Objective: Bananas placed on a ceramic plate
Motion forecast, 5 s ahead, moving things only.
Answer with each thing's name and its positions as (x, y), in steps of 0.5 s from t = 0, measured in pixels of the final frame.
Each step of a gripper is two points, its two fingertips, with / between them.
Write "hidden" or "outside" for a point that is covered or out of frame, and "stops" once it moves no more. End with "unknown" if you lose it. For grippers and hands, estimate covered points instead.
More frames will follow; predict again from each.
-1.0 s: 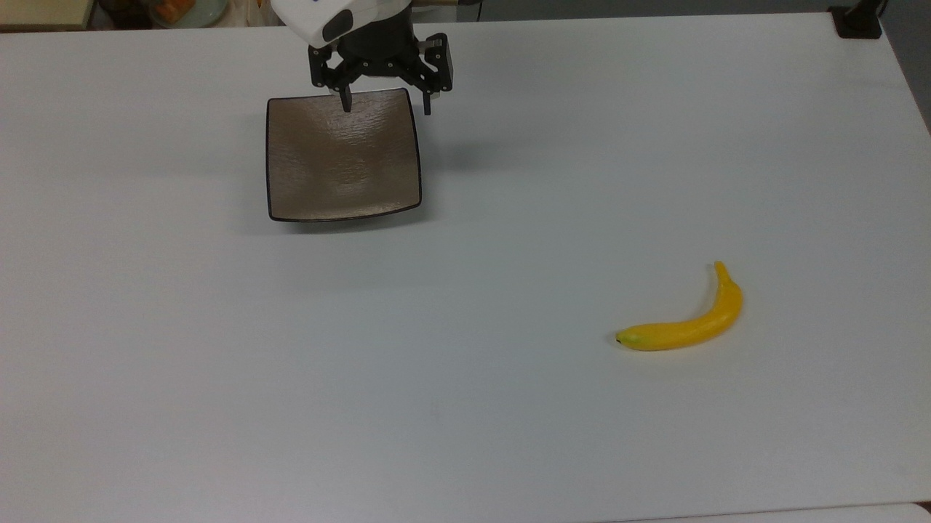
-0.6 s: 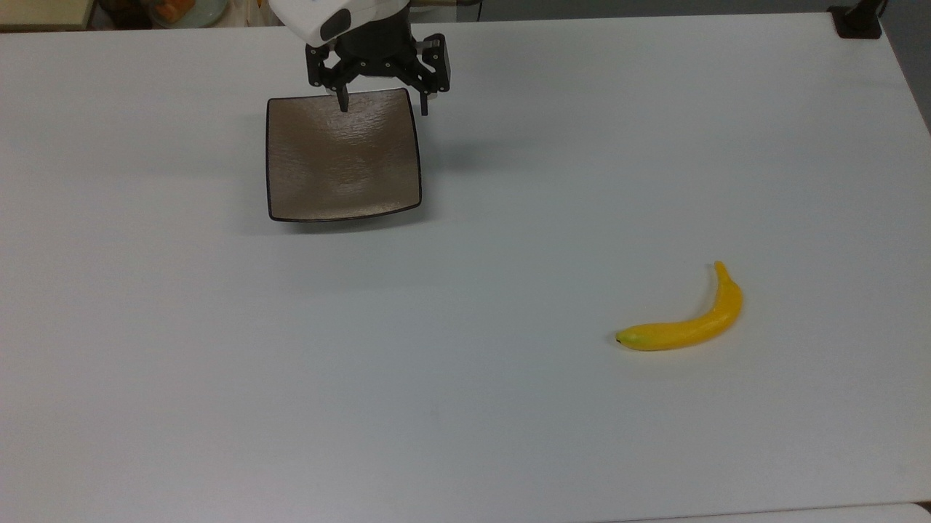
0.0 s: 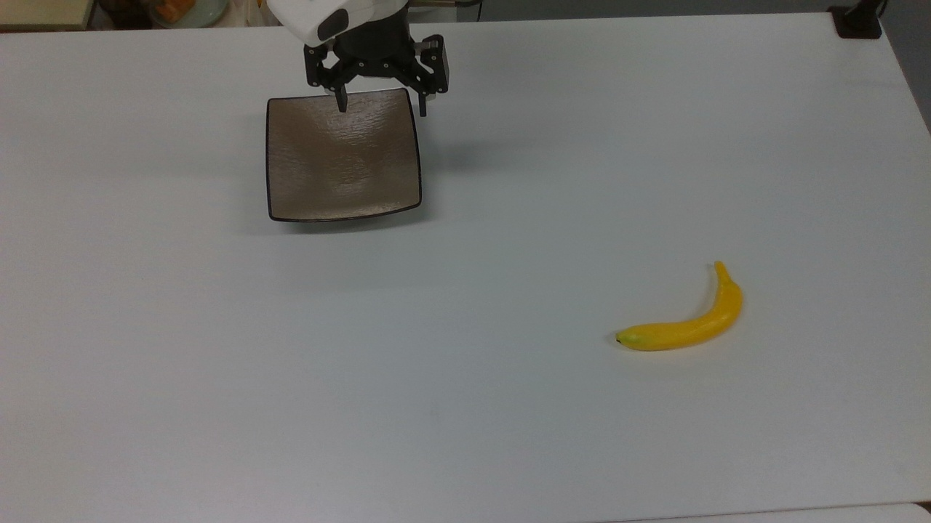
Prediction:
yellow banana: (698, 323) (698, 323) (698, 323) (698, 323) (698, 323) (698, 323) (698, 323) (697, 323) (687, 324) (676, 325) (664, 317)
gripper: (348, 106)/(420, 110) (346, 115)/(418, 120) (367, 143)/(435, 155) (447, 186)/(506, 209) (543, 222)/(601, 251) (610, 256)/(667, 285) (636, 305)/(689, 337) (648, 320)/(698, 350) (666, 337)/(686, 348) stops

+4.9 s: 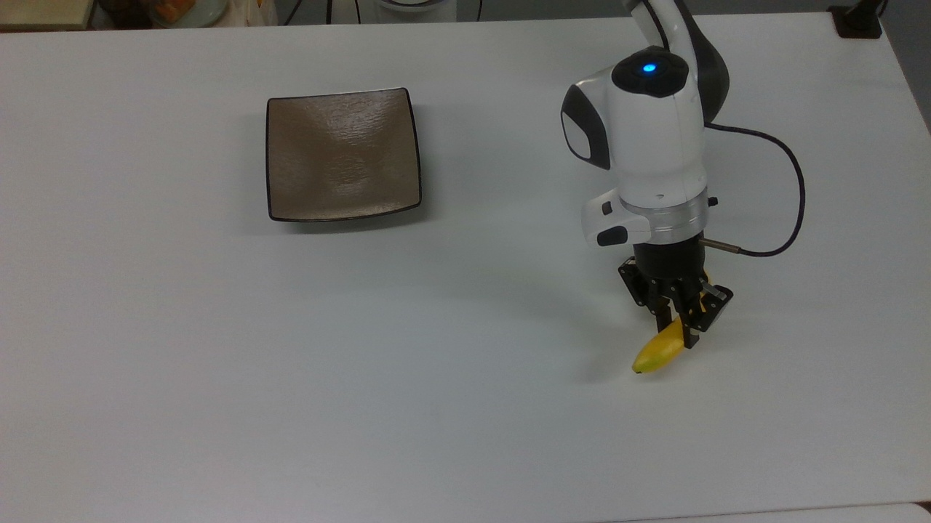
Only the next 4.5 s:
yellow banana: (676, 324) (619, 291) (529, 247) (435, 192) (351, 147) (338, 148) (343, 155) stops
gripper: (668, 335)/(690, 345) (610, 308)/(633, 319) (517, 254)/(540, 265) (423, 196)/(447, 205) (337, 137)/(362, 142) (301, 115)/(365, 125) (328, 119)/(397, 126) (392, 108)/(469, 113) (415, 89)/(487, 91) (380, 66)/(454, 73)

